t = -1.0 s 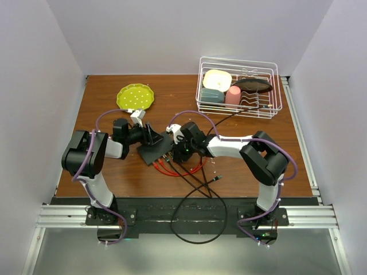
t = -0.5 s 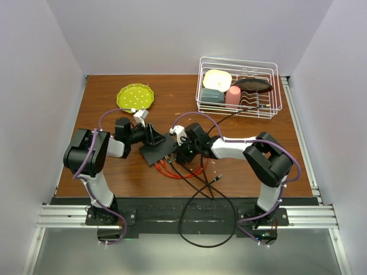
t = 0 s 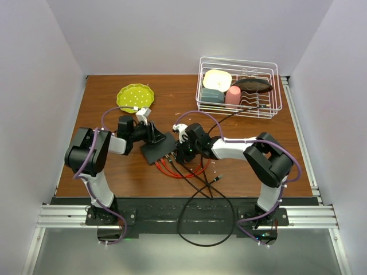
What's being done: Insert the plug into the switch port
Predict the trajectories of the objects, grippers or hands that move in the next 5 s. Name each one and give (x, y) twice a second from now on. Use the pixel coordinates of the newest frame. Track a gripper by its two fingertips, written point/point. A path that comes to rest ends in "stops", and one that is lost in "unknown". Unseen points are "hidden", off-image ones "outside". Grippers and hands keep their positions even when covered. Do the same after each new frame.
black network switch: (159, 148) (160, 147) (160, 146) (160, 145) (160, 142) (159, 140) (159, 138) (159, 146) (160, 153) stops
looped black cable with plug: (205, 205) (205, 205) (204, 205) (201, 204) (197, 201) (193, 199) (190, 197) (197, 200) (208, 206) stops
robot's left gripper: (162, 135)/(166, 136) (164, 134)/(167, 135) (165, 134)/(168, 135) (166, 133)/(169, 134) (166, 131)/(169, 132) (166, 130)/(169, 131) (166, 128)/(169, 129) (160, 134)/(163, 135) (143, 132)/(157, 132) (133, 117)/(150, 117) (126, 111)/(144, 111)
robot's right gripper: (177, 159)/(177, 159) (177, 158)/(177, 158) (177, 157)/(177, 157) (177, 155)/(177, 155) (176, 153)/(176, 153) (175, 151)/(175, 151) (173, 150)/(174, 150) (174, 147)/(178, 145) (173, 133)/(185, 129) (183, 126)/(200, 119) (191, 130)/(209, 123)

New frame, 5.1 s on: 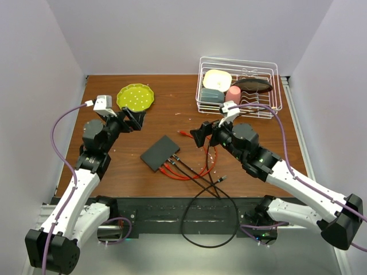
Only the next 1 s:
robot's right gripper: (191, 131)/(209, 124) (196, 126)/(214, 121) (208, 124)/(228, 124)

